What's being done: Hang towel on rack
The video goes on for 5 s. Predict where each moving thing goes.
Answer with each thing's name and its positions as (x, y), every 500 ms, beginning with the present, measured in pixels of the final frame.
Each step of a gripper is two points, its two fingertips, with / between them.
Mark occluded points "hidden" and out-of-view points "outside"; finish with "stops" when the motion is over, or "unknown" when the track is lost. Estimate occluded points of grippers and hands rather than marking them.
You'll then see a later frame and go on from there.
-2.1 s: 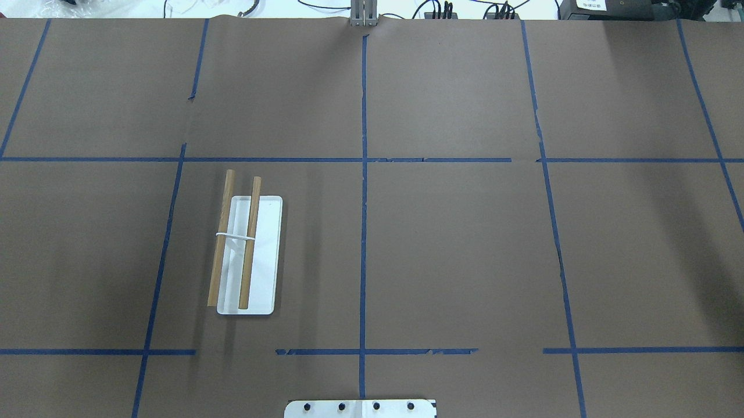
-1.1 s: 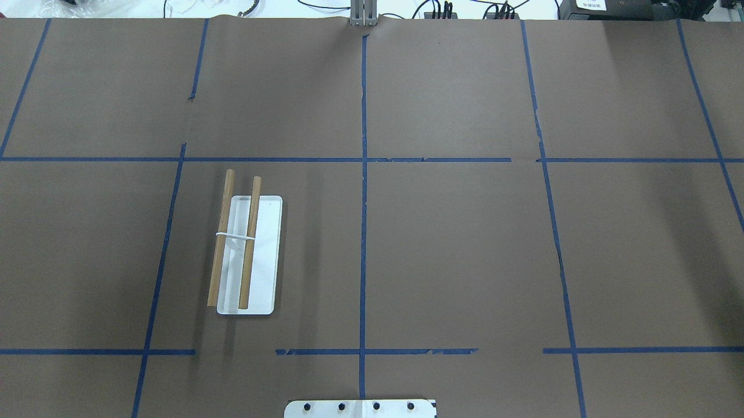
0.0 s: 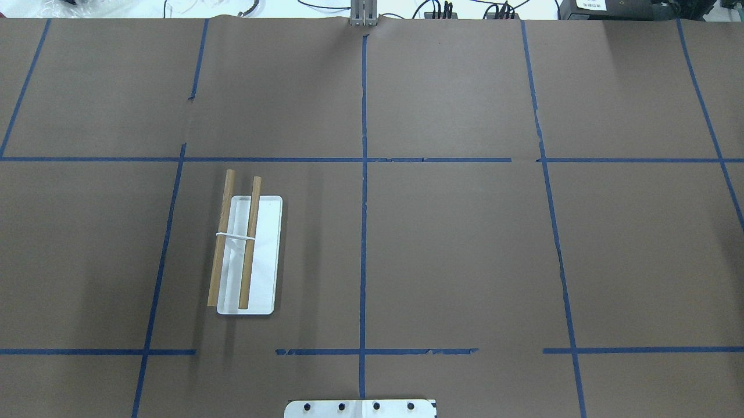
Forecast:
purple towel: hidden hidden hidden hidden hidden hidden hidden (675, 182) (537, 118) (409, 160) (369, 152)
robot's left gripper: outside outside outside outside outside outside outside outside outside/(15, 68) (121, 103)/(161, 69) (215, 132)/(254, 89)
robot's right gripper: outside outside outside outside outside outside outside outside (561, 78)/(562, 78) (417, 91)/(417, 91) (361, 95)/(361, 96)

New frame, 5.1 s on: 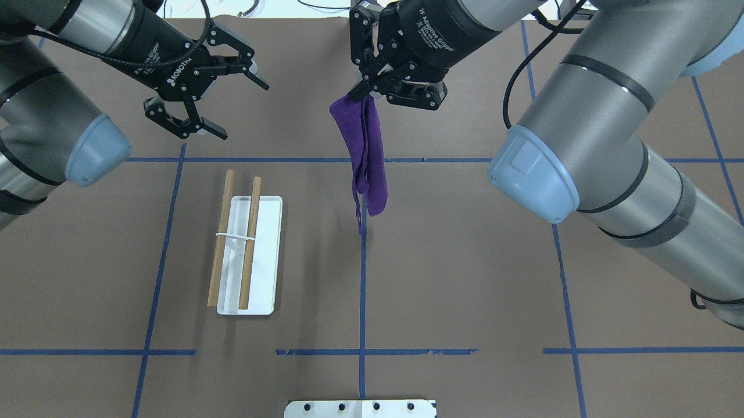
purple towel: (364, 151) (336, 158) (321, 174) (322, 172) (325, 180) (331, 184) (333, 177) (328, 178) (306, 190) (268, 216) (237, 230)
robot's left gripper: (222, 133)/(261, 89) (258, 140)/(296, 92) (278, 152)/(318, 103) (291, 164)/(330, 117) (311, 158)/(327, 138) (319, 150)/(321, 148) (318, 149)/(320, 147) (317, 150)/(319, 148) (286, 166)/(288, 164) (227, 205)/(229, 203) (167, 222)/(169, 222)
robot's right gripper: (355, 96)/(355, 96) (321, 110)/(321, 111) (303, 127)/(303, 127) (300, 131)/(300, 132) (300, 132)/(300, 132) (299, 134)/(299, 134) (292, 137)/(311, 148) (297, 137)/(358, 171) (353, 153)/(411, 187) (414, 123)/(465, 161) (426, 118)/(475, 156)

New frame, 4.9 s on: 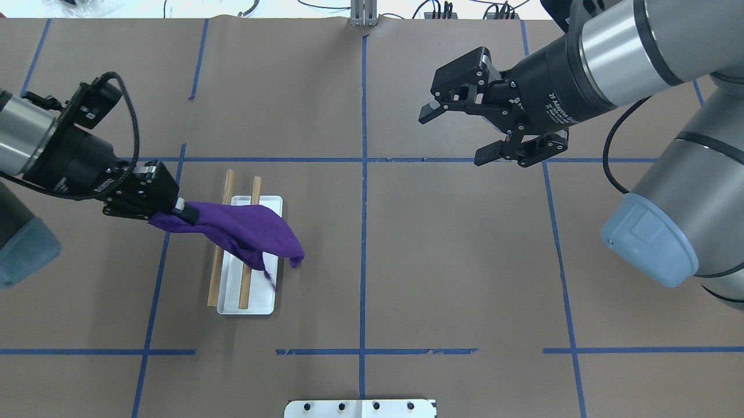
robot's left gripper: (174, 222)/(175, 222) (140, 219)/(142, 218) (119, 218)/(144, 211) (97, 204)/(130, 196) outside/(30, 178) outside outside outside outside outside outside
robot's right gripper: (425, 118)/(474, 156) (429, 117)/(478, 154) (444, 109)/(492, 147) (523, 97)/(567, 129) (618, 115)/(662, 132) (735, 133)/outside outside outside outside outside outside

